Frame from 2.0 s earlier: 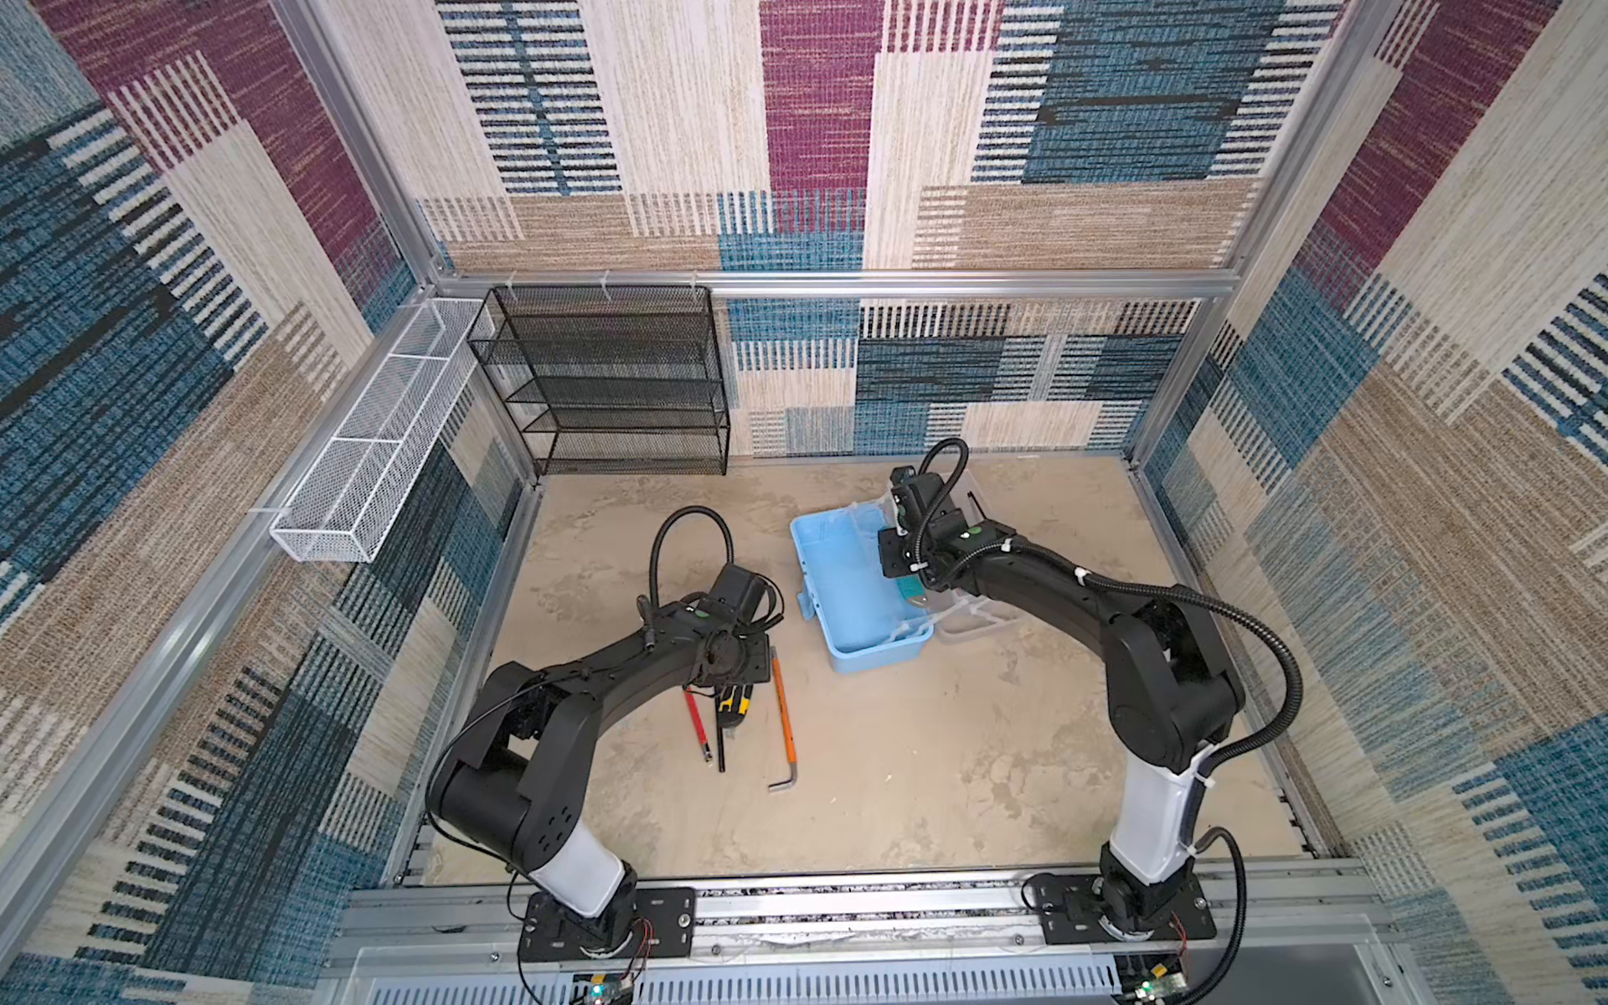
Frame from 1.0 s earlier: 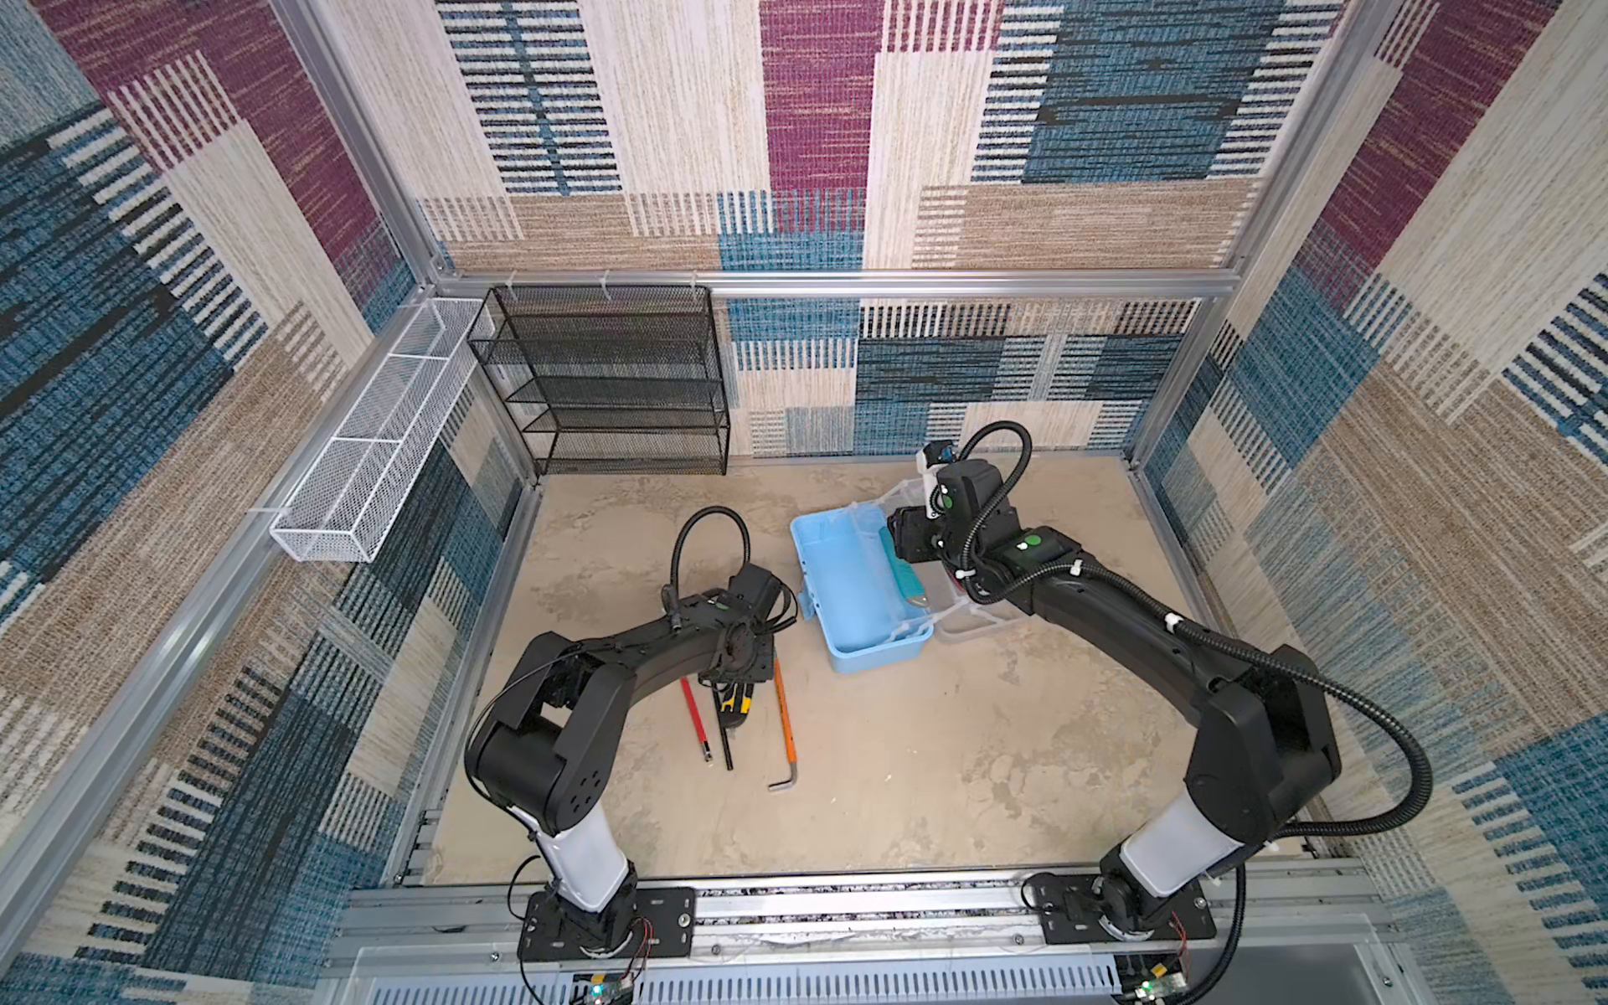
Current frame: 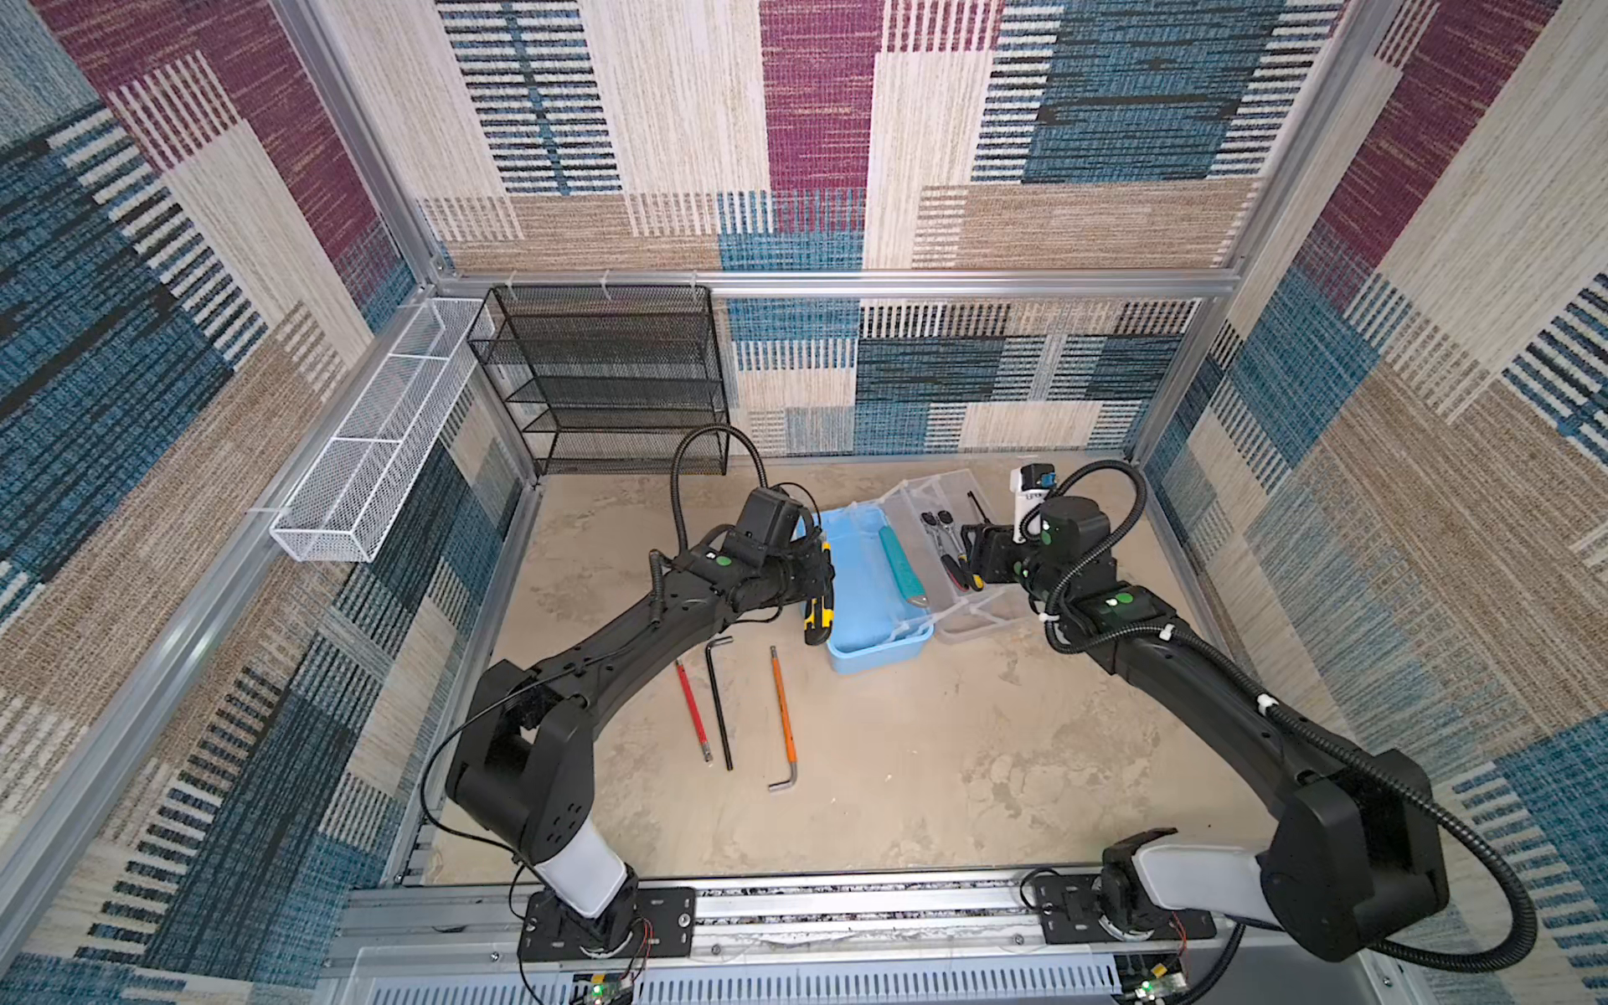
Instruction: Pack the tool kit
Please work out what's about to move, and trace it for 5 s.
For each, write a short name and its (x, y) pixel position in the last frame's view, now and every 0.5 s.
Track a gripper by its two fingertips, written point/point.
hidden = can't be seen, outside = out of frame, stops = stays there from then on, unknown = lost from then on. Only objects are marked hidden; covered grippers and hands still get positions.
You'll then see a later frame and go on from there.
yellow and black utility knife: (817, 595) (885, 577) stops
orange hex key: (784, 719) (784, 719) (784, 719) (784, 719) (784, 719) (784, 719) (784, 719) (784, 719) (784, 719) (798, 707) (787, 678)
robot's left gripper: (811, 579)/(832, 574) (878, 563)/(896, 552) (887, 556)/(904, 543) (882, 558)/(901, 545) (865, 554)/(897, 535) (803, 576)/(854, 555) (693, 636)/(750, 607) (640, 681)/(697, 646) (618, 698)/(679, 662) (618, 705)/(677, 672) (625, 707)/(682, 676)
robot's right gripper: (963, 529)/(1005, 530) (982, 547)/(1023, 549) (987, 553)/(1030, 555) (982, 549)/(1024, 550) (975, 545)/(1013, 545) (911, 561)/(948, 556) (811, 647)/(845, 634) (772, 702)/(800, 687) (779, 705)/(794, 696) (784, 693)/(790, 689) (778, 660)/(784, 657)

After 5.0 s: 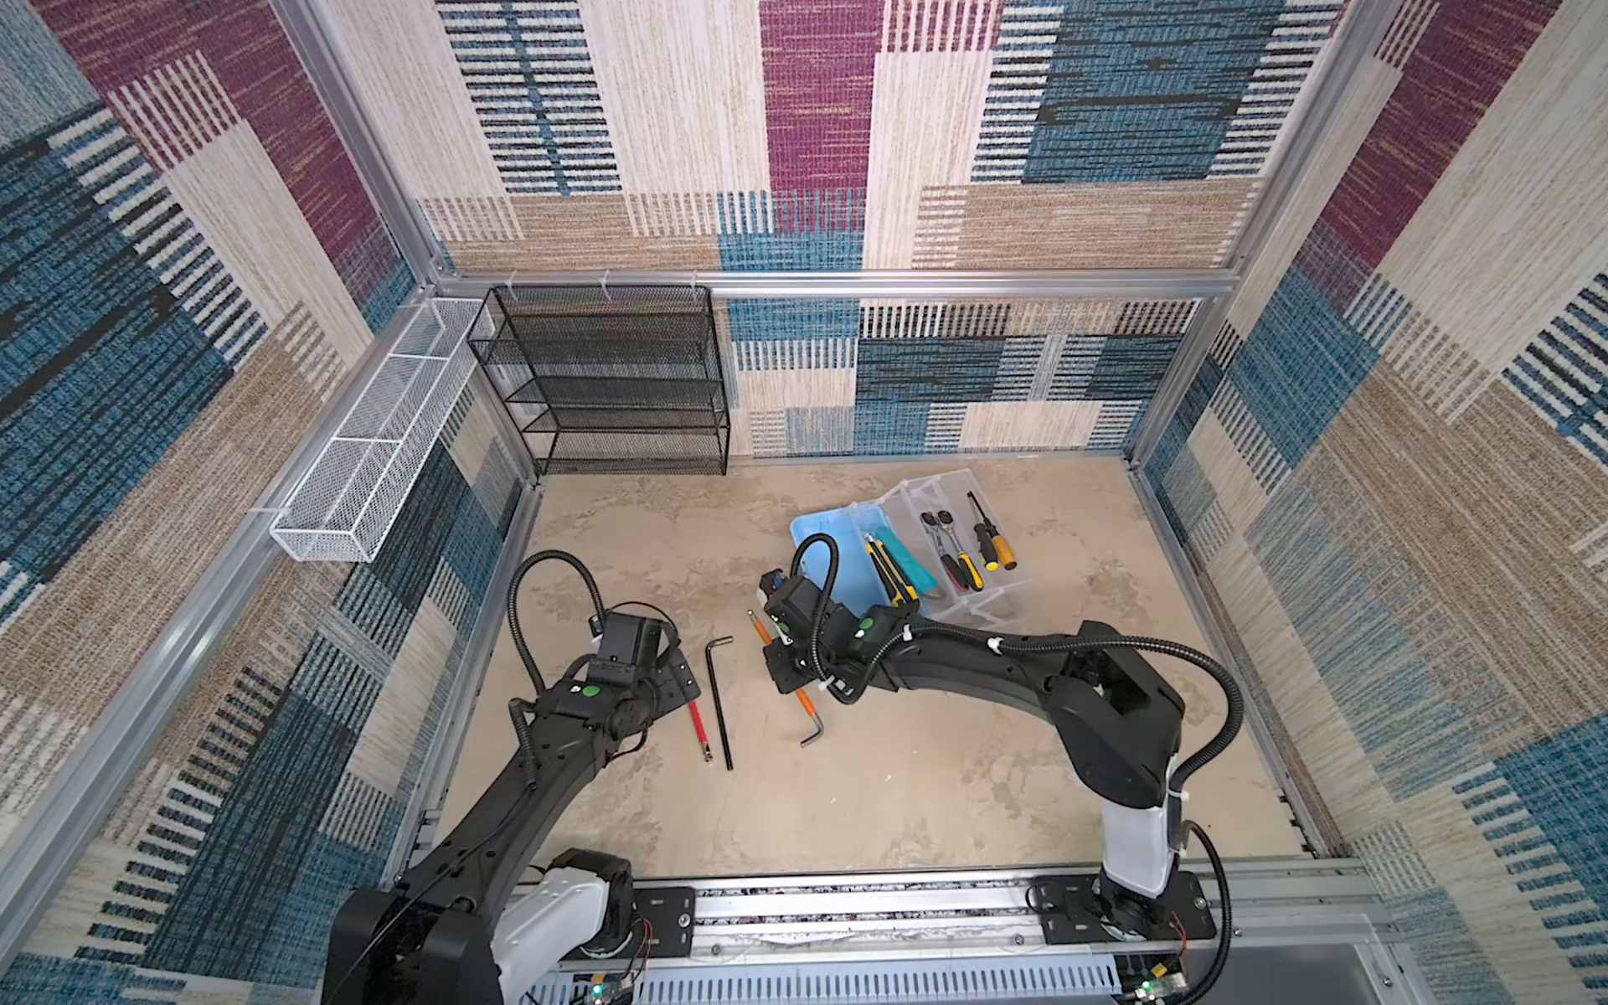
orange hex key: (786, 676) (818, 608) (841, 580) (841, 586) stops
black hex key: (719, 701) (719, 701) (719, 701) (719, 701) (719, 701) (719, 701) (719, 701) (723, 693) (731, 681) (738, 668) (771, 640)
robot's left gripper: (626, 707)/(683, 676) (645, 706)/(701, 682) (673, 706)/(725, 689) (690, 703)/(733, 691) (697, 703)/(733, 693) (705, 703)/(734, 697) (707, 705)/(727, 700) (713, 706)/(725, 703) (717, 704)/(722, 704) (728, 680)/(732, 679) (773, 623)/(777, 622)
robot's right gripper: (776, 657)/(782, 654) (812, 578)/(818, 575) (836, 561)/(843, 560) (835, 569)/(841, 567) (830, 570)/(846, 565) (821, 550)/(850, 543) (842, 546)/(886, 538) (901, 534)/(953, 528) (940, 534)/(995, 533) (960, 542)/(1016, 544) (970, 548)/(1026, 551)

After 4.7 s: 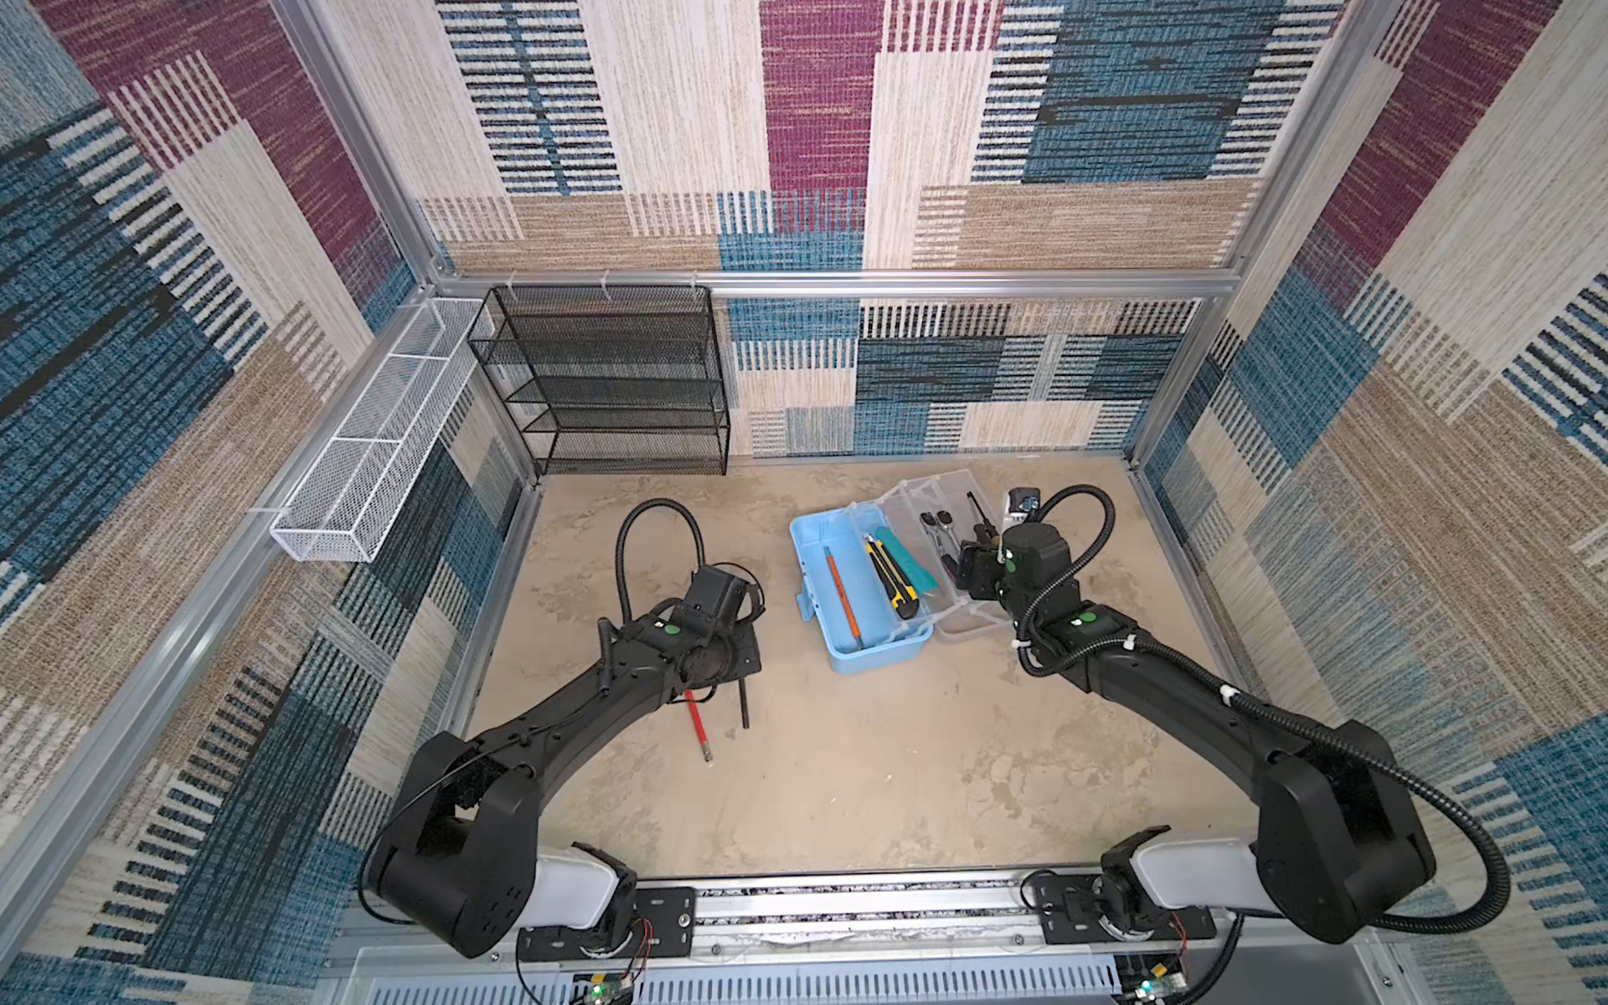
black hex key: (741, 663) (791, 624) (831, 594) stops
red hex key: (694, 706) (694, 706) (694, 706) (694, 706) (694, 706) (694, 706) (694, 706) (698, 700) (719, 668) (740, 636) (794, 605)
robot's left gripper: (737, 659)/(742, 658) (797, 606)/(801, 605) (833, 578)/(837, 577) (832, 593)/(836, 591) (821, 599)/(860, 584) (789, 594)/(849, 578) (673, 671)/(737, 649) (670, 713)/(704, 700) (690, 697)/(693, 696) (717, 653)/(723, 650) (795, 567)/(801, 565)
robot's right gripper: (964, 544)/(1020, 547) (976, 552)/(1033, 556) (989, 560)/(1047, 565) (996, 568)/(1056, 574) (998, 570)/(1059, 576) (1006, 560)/(1068, 567) stops

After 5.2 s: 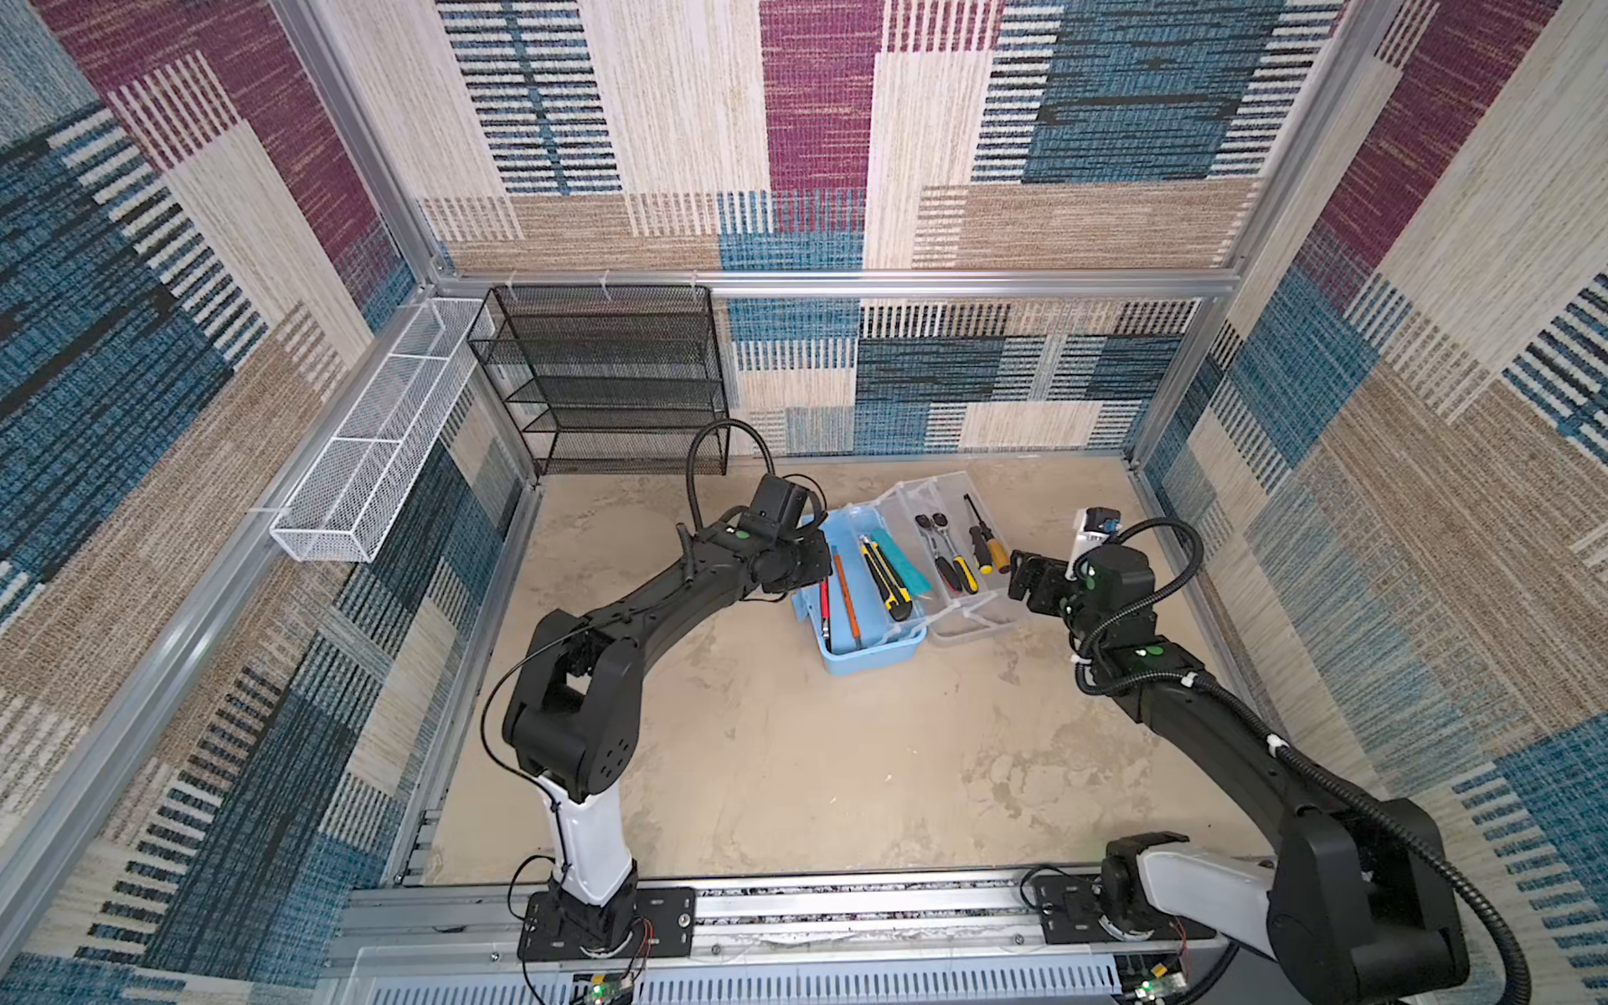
robot's left gripper: (818, 566)/(824, 564) (835, 588)/(842, 585) (814, 585)/(867, 564) (793, 594)/(848, 575) (785, 617)/(841, 599) (795, 624)/(848, 606) stops
robot's right gripper: (1014, 554)/(1072, 566) (1012, 557)/(1064, 567) (1008, 548)/(1055, 557) (994, 548)/(1035, 554) (983, 548)/(1020, 552) (980, 550)/(1012, 554) (980, 551)/(1007, 555) (976, 546)/(1003, 549) (967, 543)/(993, 547) (961, 540)/(986, 545) (941, 537)/(966, 540)

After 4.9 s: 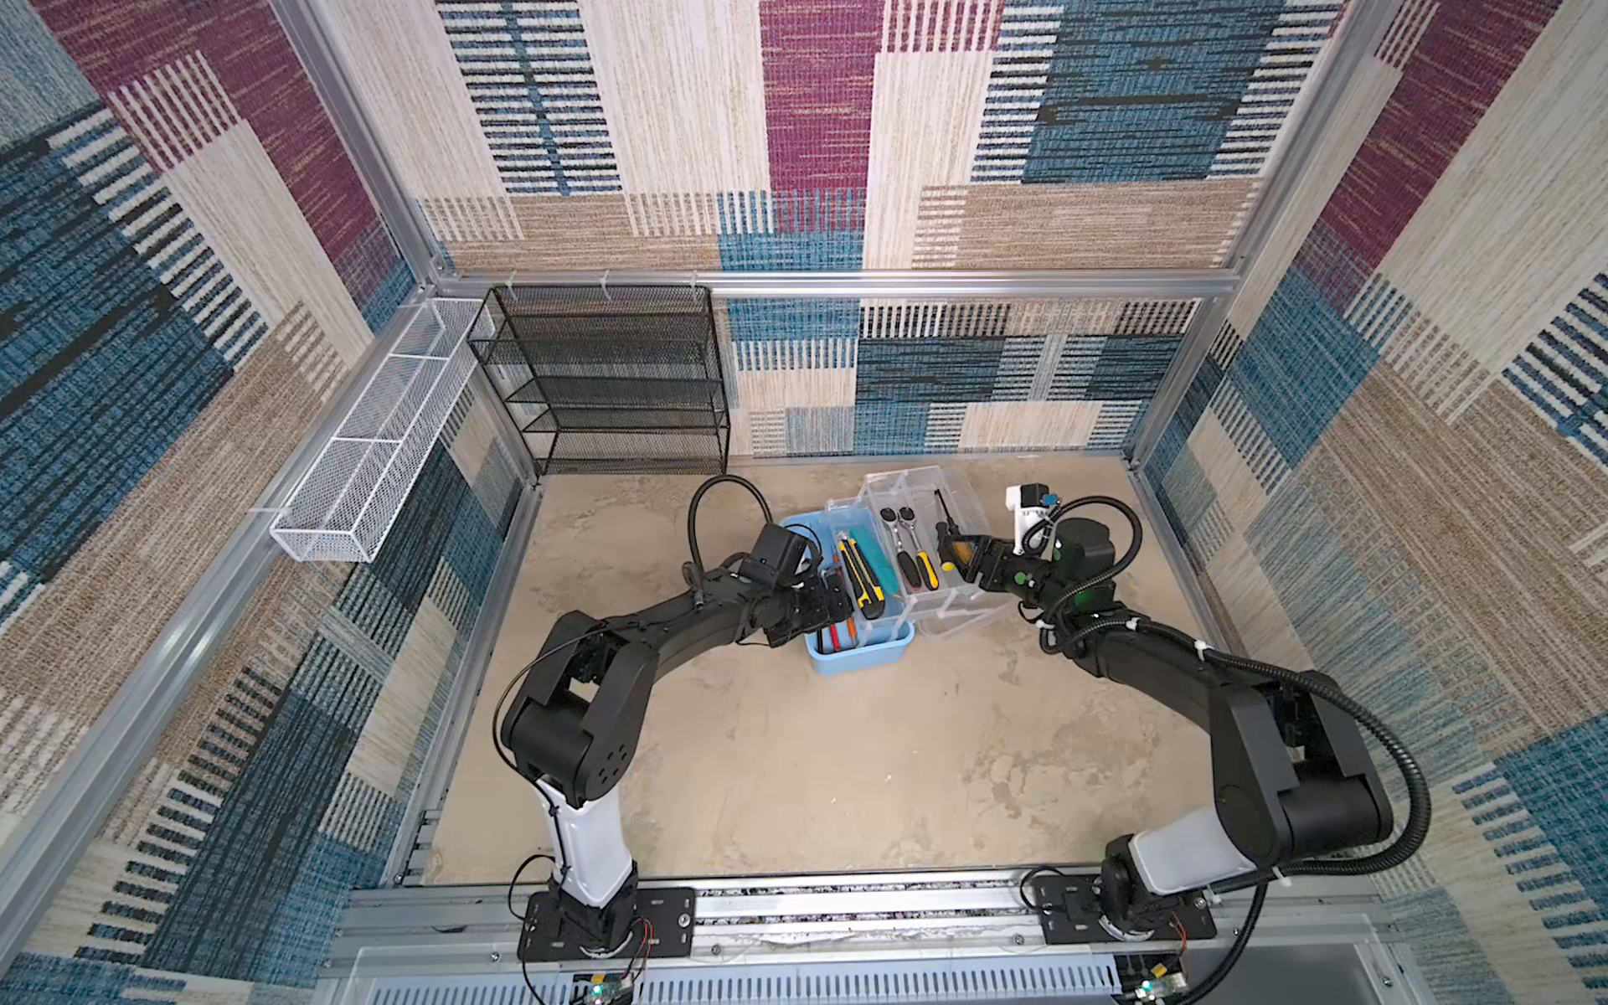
yellow and black utility knife: (859, 575) (852, 577) (845, 581) (842, 583) (842, 583) (842, 583) (841, 583) (839, 583) (836, 586) (823, 590) hidden
robot's left gripper: (807, 627)/(855, 607) (796, 626)/(846, 605) (787, 586)/(841, 568) (826, 552)/(870, 541) (851, 551)/(868, 547) (855, 550)/(866, 548) (854, 551)/(862, 549) (850, 552)/(857, 550) (845, 554)/(852, 552) (831, 560)/(839, 558) (791, 597)/(815, 591)
robot's right gripper: (942, 540)/(967, 543) (923, 534)/(952, 537) (909, 534)/(939, 535) (905, 533)/(936, 534) (901, 531)/(933, 531) (900, 525)/(936, 526) (917, 498)/(966, 497) (964, 516)/(1010, 519) (947, 535)/(982, 538) (919, 532)/(945, 533) (872, 537)/(898, 535)

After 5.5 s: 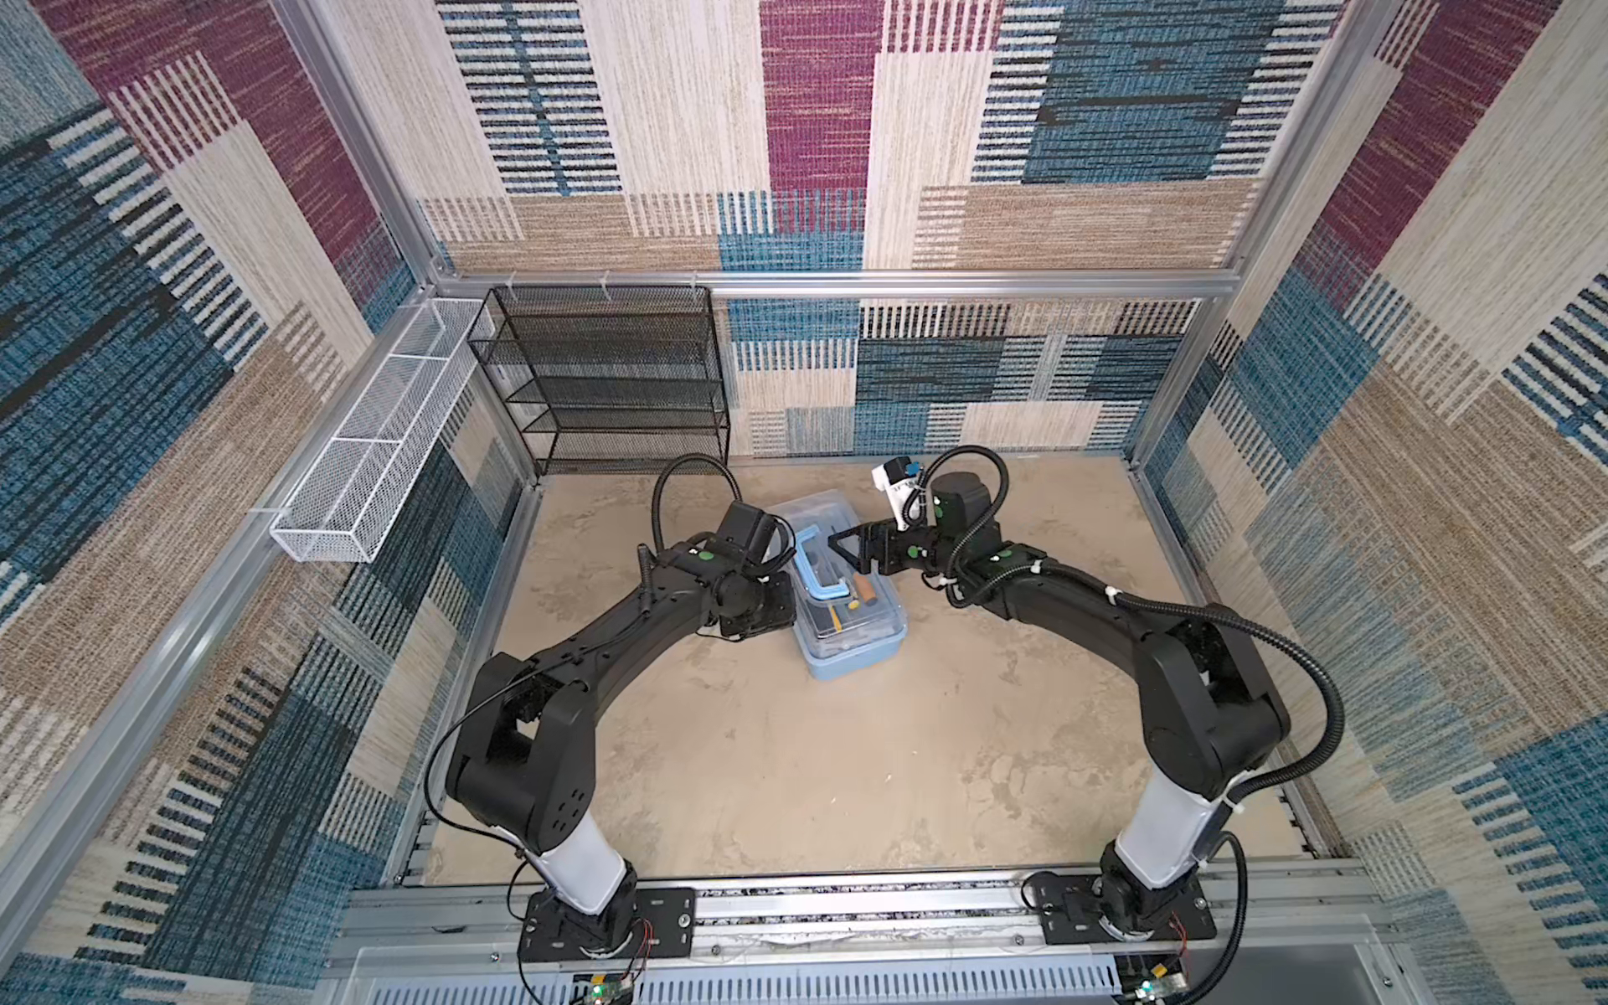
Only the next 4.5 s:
blue toolbox with clear lid: (839, 585) (852, 580) (857, 579) (861, 590) (868, 610) (869, 621) stops
robot's left gripper: (774, 621)/(795, 615) (802, 619)/(826, 613) (769, 641)/(815, 632) (750, 659)/(809, 660) (753, 673)/(814, 685) (759, 686)/(819, 707) (761, 688)/(816, 708) (767, 690)/(819, 710) (785, 675)/(835, 697) (778, 664)/(829, 681)
robot's right gripper: (829, 540)/(862, 532) (827, 540)/(872, 522) (850, 549)/(896, 523) (856, 566)/(889, 541) (865, 583)/(902, 562) (868, 597)/(907, 580) (861, 601)/(906, 585) (871, 612)/(922, 595) stops

